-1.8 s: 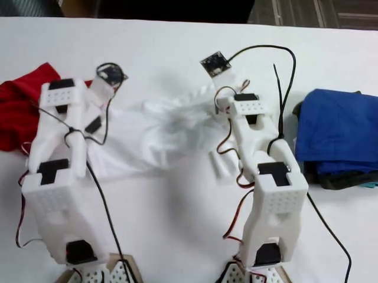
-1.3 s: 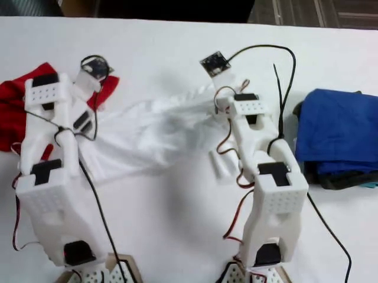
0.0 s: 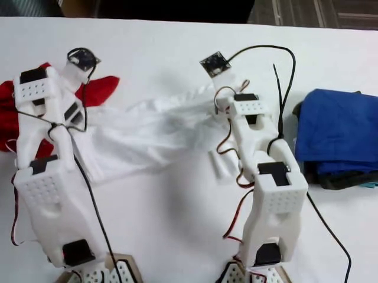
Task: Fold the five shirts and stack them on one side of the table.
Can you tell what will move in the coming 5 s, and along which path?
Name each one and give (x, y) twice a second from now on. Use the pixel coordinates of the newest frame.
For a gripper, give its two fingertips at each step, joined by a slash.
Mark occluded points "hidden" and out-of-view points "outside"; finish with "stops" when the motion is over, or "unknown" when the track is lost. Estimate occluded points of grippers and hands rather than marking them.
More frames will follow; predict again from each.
white printed T-shirt: (155, 134) (155, 134) (153, 124) (154, 106) (161, 103) (168, 145) (180, 173) (186, 183) (181, 185) (165, 136) (165, 132)
left gripper: (75, 119)/(71, 116) (75, 119)/(71, 116) (58, 102)/(54, 98) (31, 84)/(25, 80) (11, 88)/(4, 83) (4, 114)/(0, 110) (6, 129)/(1, 127) (11, 136)/(2, 134) (25, 137)/(14, 132) (49, 106)/(42, 103) (55, 92)/(50, 88)
right gripper: (224, 108)/(228, 105) (224, 106)/(228, 102) (231, 79)/(235, 75) (252, 36)/(261, 30) (278, 27)/(293, 19) (318, 100)/(343, 90) (347, 141)/(372, 133) (352, 149)/(377, 142) (328, 139)/(353, 133) (241, 25)/(254, 16) (242, 24)/(251, 18)

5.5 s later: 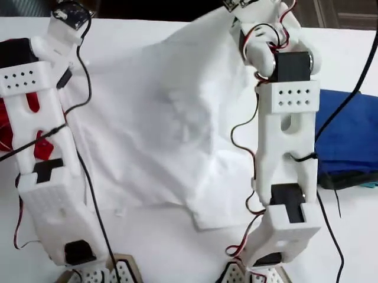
white printed T-shirt: (165, 129) (165, 144) (170, 158) (170, 162) (169, 167) (170, 170) stops
left gripper: (62, 78)/(57, 74) (64, 106)/(59, 102) (66, 145)/(61, 141) (71, 162)/(67, 159) (76, 179)/(72, 176) (80, 188)/(75, 185) (85, 199)/(80, 196) (88, 206)/(79, 199) (89, 208)/(75, 197) (78, 188)/(63, 175) (90, 154)/(73, 142)
right gripper: (243, 24)/(249, 19) (244, 64)/(249, 60) (250, 86)/(255, 82) (251, 128)/(257, 124) (253, 170)/(258, 165) (255, 194)/(260, 190) (255, 203)/(259, 198) (252, 209)/(260, 201) (250, 210)/(262, 198) (259, 191)/(275, 175) (241, 142)/(256, 128)

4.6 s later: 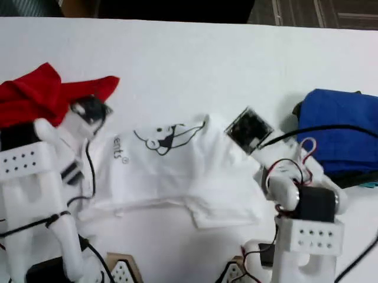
white printed T-shirt: (170, 172) (170, 172) (170, 171) (170, 170) (168, 163) (167, 162) (166, 161) (166, 159) stops
left gripper: (76, 183)/(60, 170) (93, 147)/(77, 136) (98, 141)/(87, 133) (93, 139)/(89, 136) (83, 124)/(79, 121) (83, 123)/(78, 120) (80, 120)/(73, 116) (77, 116)/(68, 111) (74, 113)/(63, 107) (77, 124)/(64, 117) (80, 134)/(66, 127)
right gripper: (262, 186)/(278, 170) (236, 131)/(251, 118) (222, 124)/(234, 115) (233, 122)/(237, 119) (234, 111)/(238, 108) (215, 116)/(220, 112) (220, 112)/(227, 107) (225, 108)/(235, 102) (230, 105)/(243, 97) (218, 136)/(227, 124) (206, 167)/(212, 152)

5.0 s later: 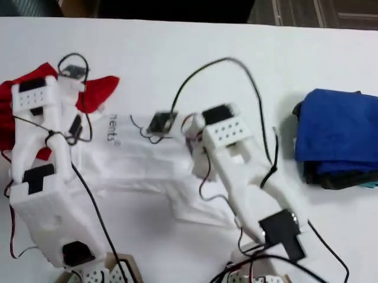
left gripper: (80, 134)/(66, 127) (86, 146)/(71, 140) stops
right gripper: (206, 167)/(212, 152) (187, 200)/(191, 185) (186, 202)/(190, 187) (177, 210)/(180, 196) (179, 214)/(182, 199) (187, 221)/(189, 207) (189, 221)/(191, 207) (188, 215)/(191, 202) (191, 206)/(194, 196) (192, 213)/(195, 205) (194, 219)/(196, 213)

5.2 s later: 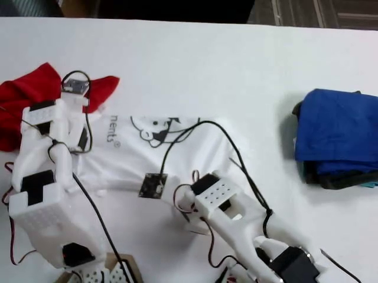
white printed T-shirt: (165, 159) (165, 158) (164, 156) (163, 154) (162, 151) (160, 148) (159, 146) stops
right gripper: (196, 216)/(197, 210) (191, 210)/(193, 205) (194, 202)/(197, 196) (192, 176)/(194, 170) (189, 150)/(192, 144) (186, 133)/(188, 127) (184, 123)/(187, 115) (192, 118)/(197, 104) (209, 144)/(214, 129) (206, 127)/(211, 116) (206, 113)/(211, 104)

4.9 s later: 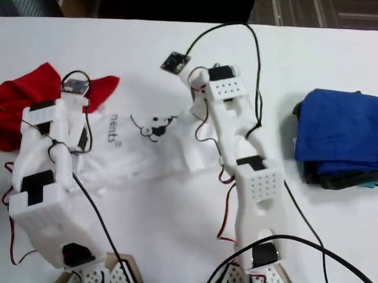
left gripper: (86, 146)/(71, 140) (86, 146)/(71, 140) (86, 146)/(71, 140) (86, 146)/(71, 140) (86, 146)/(71, 140) (86, 146)/(71, 140) (86, 146)/(71, 140) (84, 145)/(69, 140) (77, 146)/(61, 142) (81, 156)/(65, 153) (81, 156)/(65, 153)
right gripper: (204, 113)/(209, 105) (213, 114)/(220, 101) (191, 165)/(197, 150) (191, 174)/(196, 160) (196, 164)/(200, 157) (211, 145)/(215, 139) (215, 131)/(222, 122) (209, 135)/(220, 122) (225, 139)/(236, 125) stops

